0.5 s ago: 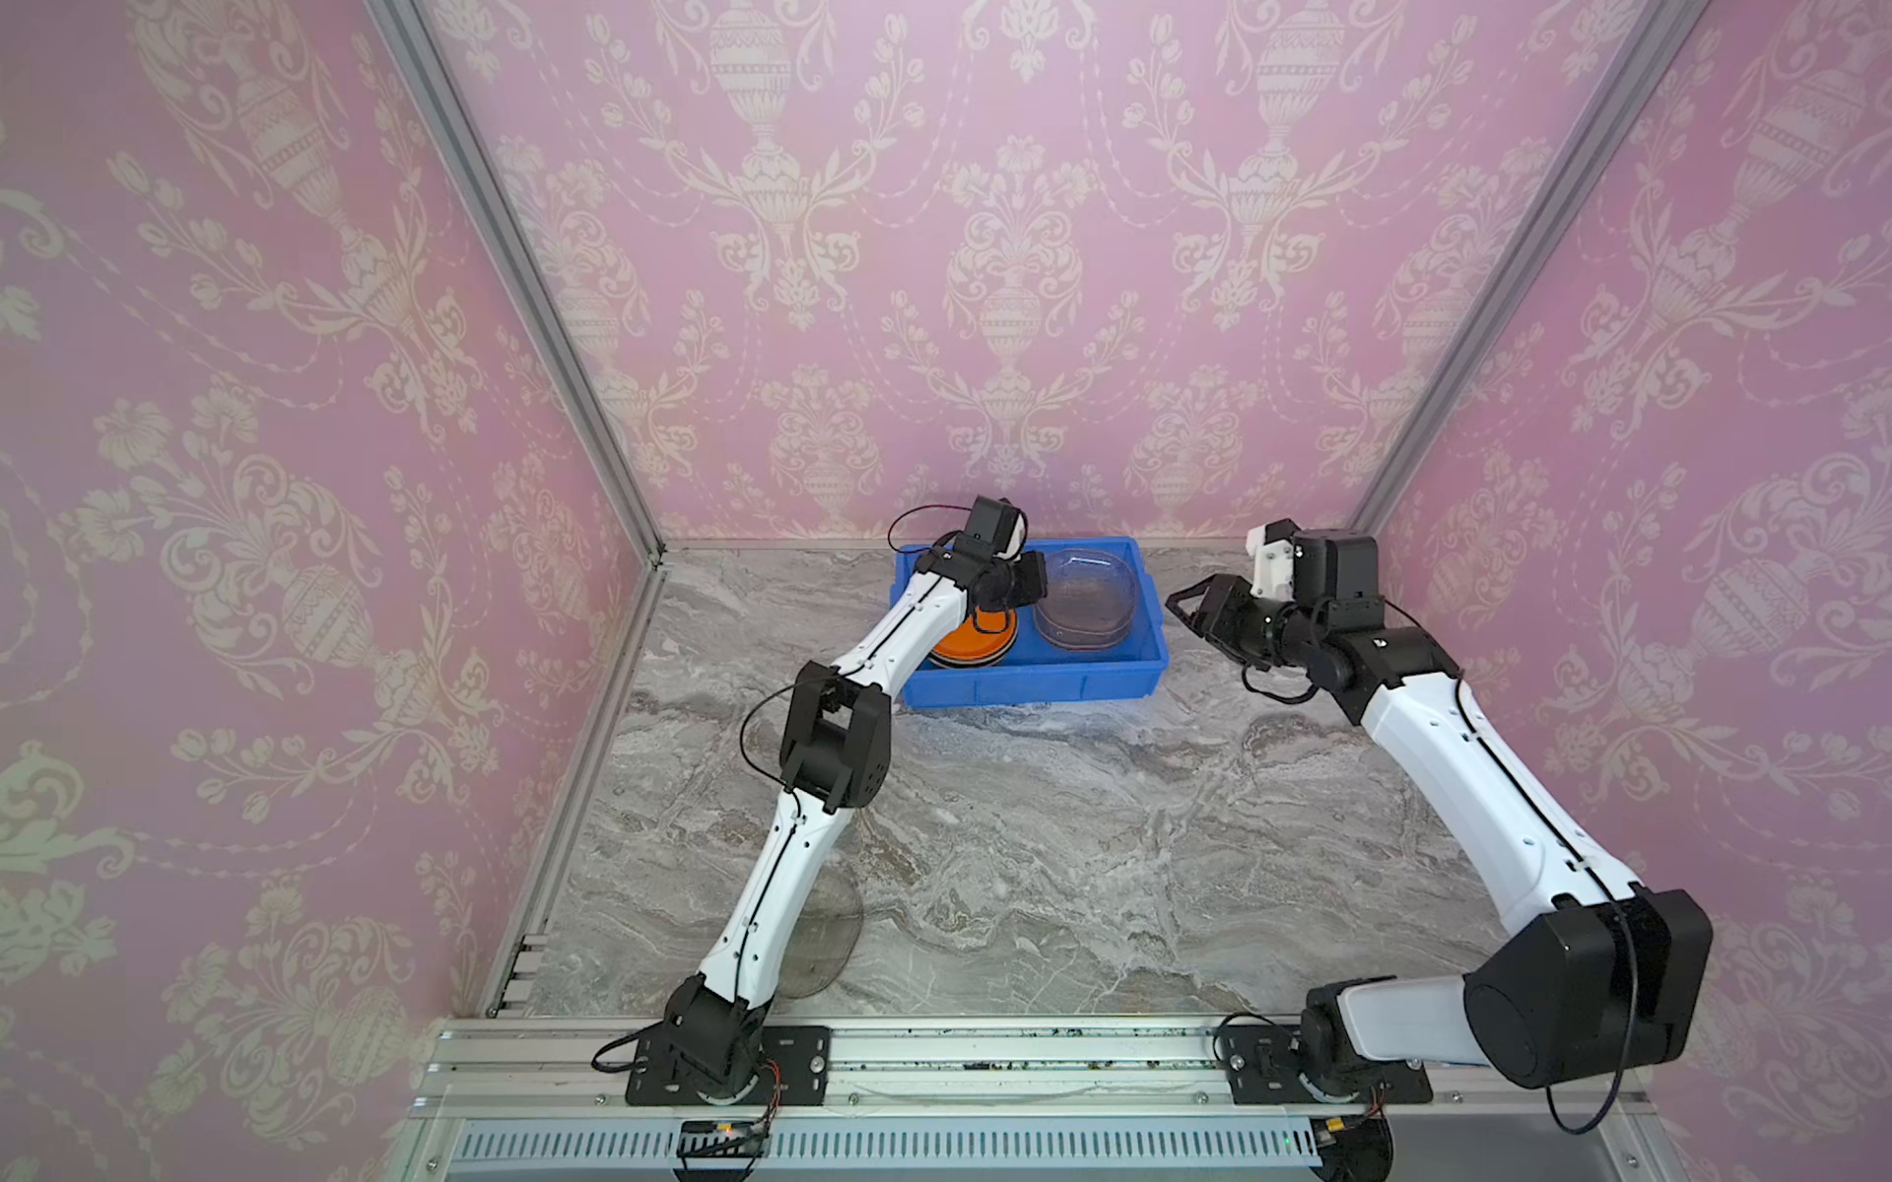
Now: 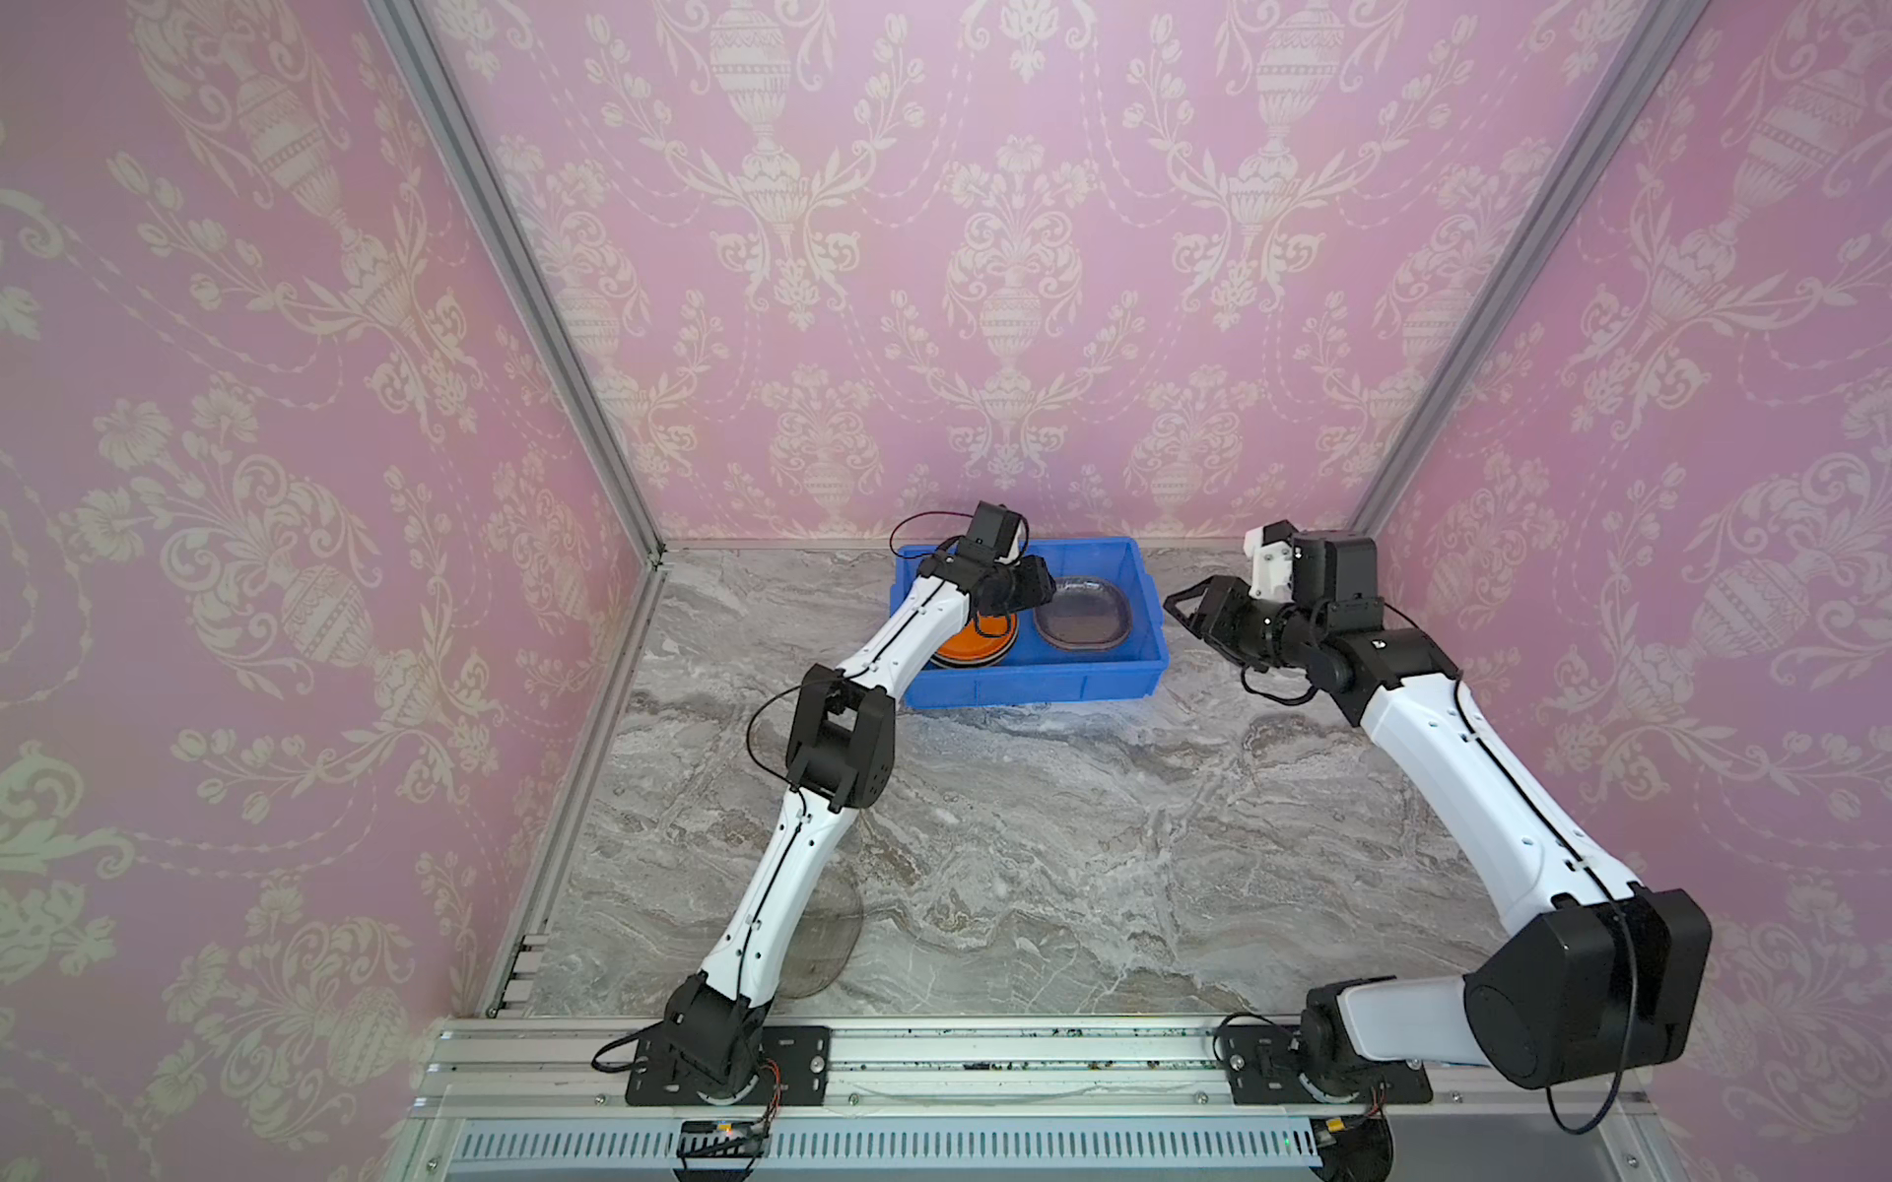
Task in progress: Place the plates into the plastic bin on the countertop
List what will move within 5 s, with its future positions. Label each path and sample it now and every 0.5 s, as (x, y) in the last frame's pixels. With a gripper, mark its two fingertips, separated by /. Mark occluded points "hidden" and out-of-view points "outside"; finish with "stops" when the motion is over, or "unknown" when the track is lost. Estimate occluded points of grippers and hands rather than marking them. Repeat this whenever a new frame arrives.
clear glass plate: (795, 928) (795, 928) (795, 928) (795, 928) (795, 928) (795, 928) (795, 928) (804, 920) (853, 853) (919, 739) (927, 699)
robot's left gripper: (1025, 594)/(1053, 586) (1024, 570)/(1055, 563) (883, 575)/(913, 557) (776, 661)/(813, 637) (763, 728)/(792, 699) (765, 728)/(793, 700) (769, 739)/(796, 712) (769, 738)/(796, 710) (776, 732)/(809, 702) (825, 705)/(863, 684) (856, 713)/(885, 698)
robot's right gripper: (1168, 602)/(1191, 619) (1137, 605)/(1157, 618) (973, 749)/(991, 748) (891, 836)/(907, 828) (853, 883)/(870, 876) (848, 896)/(857, 892) (849, 895)/(854, 893) (850, 893)/(850, 893) (928, 834)/(929, 834) (990, 725)/(990, 725) (984, 701)/(985, 701)

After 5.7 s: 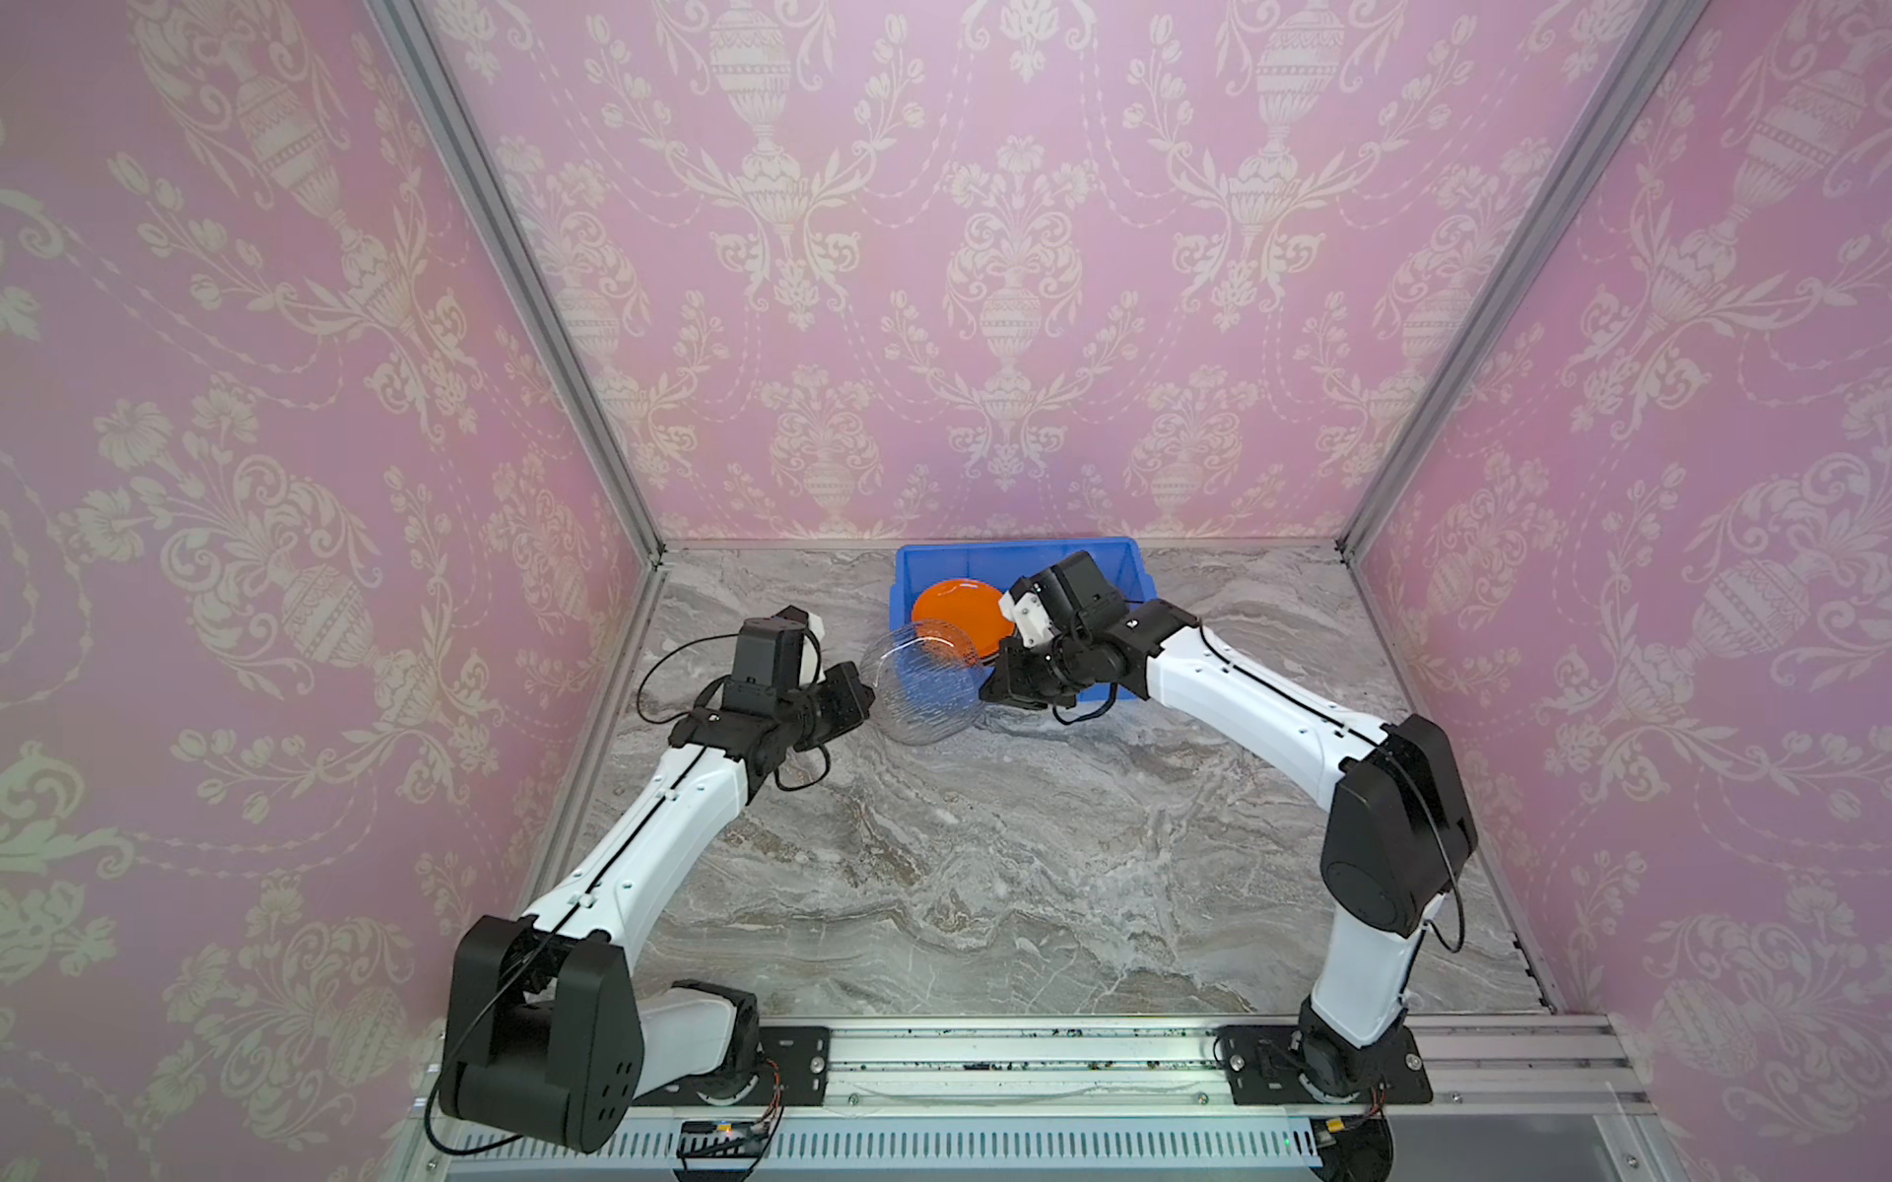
clear glass plate: (928, 689) (995, 636) (1063, 584) (1081, 590) (1082, 612) stops
robot's left gripper: (871, 697)/(873, 696) (900, 614)/(901, 613) (1012, 564)/(1014, 563) (1035, 587)/(1036, 586) (1027, 591)/(1053, 581) (1026, 592)/(1054, 583) (945, 541)/(1016, 542) (803, 688)/(882, 699) (682, 747)/(764, 729) (714, 727)/(788, 717) (716, 718)/(789, 708)
robot's right gripper: (982, 695)/(982, 695) (1100, 615)/(1117, 623) (1150, 636)/(1166, 645) (1157, 636)/(1172, 647) (1154, 641)/(1169, 652) (1151, 632)/(1165, 642) (1149, 633)/(1206, 656) (1173, 688)/(1242, 698) (1168, 684)/(1240, 687) (1186, 696)/(1263, 697) (1215, 717)/(1287, 722)

